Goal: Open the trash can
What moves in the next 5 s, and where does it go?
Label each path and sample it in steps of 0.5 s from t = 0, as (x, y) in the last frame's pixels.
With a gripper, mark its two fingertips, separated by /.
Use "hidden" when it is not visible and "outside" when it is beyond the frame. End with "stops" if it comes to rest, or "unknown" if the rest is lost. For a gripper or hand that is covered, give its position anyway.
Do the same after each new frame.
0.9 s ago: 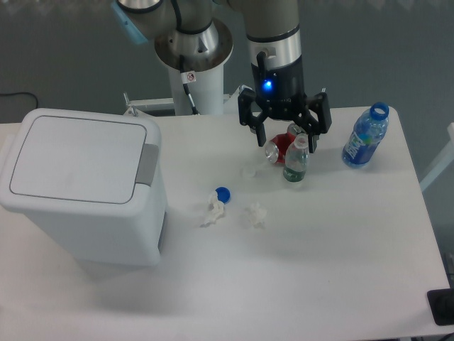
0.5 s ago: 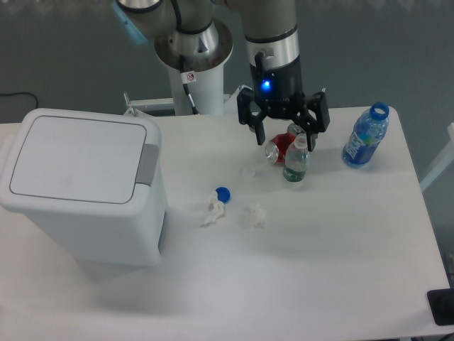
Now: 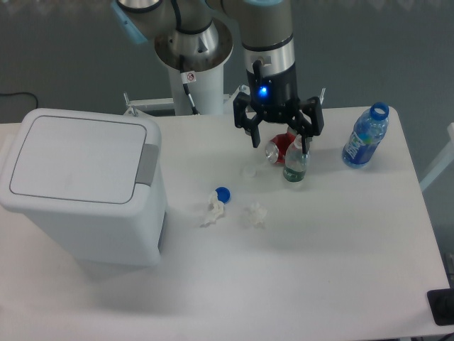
gripper: (306, 143)/(260, 139) (299, 150)/(255, 146) (281, 159)/(259, 158) (256, 167)/(245, 167) (220, 173)/(216, 173) (179, 177)/(175, 177) (174, 176)/(165, 175) (164, 176)/(156, 174) (162, 169)/(154, 167) (160, 169)/(152, 167) (158, 169)/(150, 168)

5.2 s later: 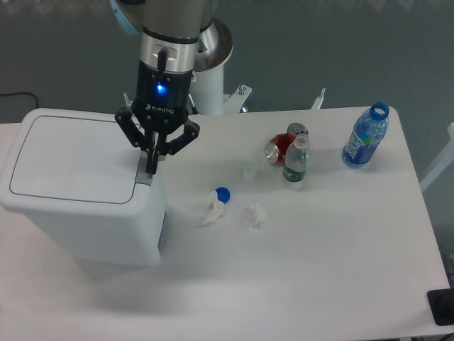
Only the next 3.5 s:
white trash can lid: (77, 158) (77, 158) (77, 158) (77, 158) (77, 158) (25, 124) (18, 124) (18, 124)
gripper: (159, 169)/(150, 168) (159, 170)/(151, 169) (159, 170)/(151, 169) (160, 170)/(152, 169) (160, 170)/(152, 169) (163, 171)/(155, 169) (202, 159)/(178, 156) (266, 141)/(210, 136)

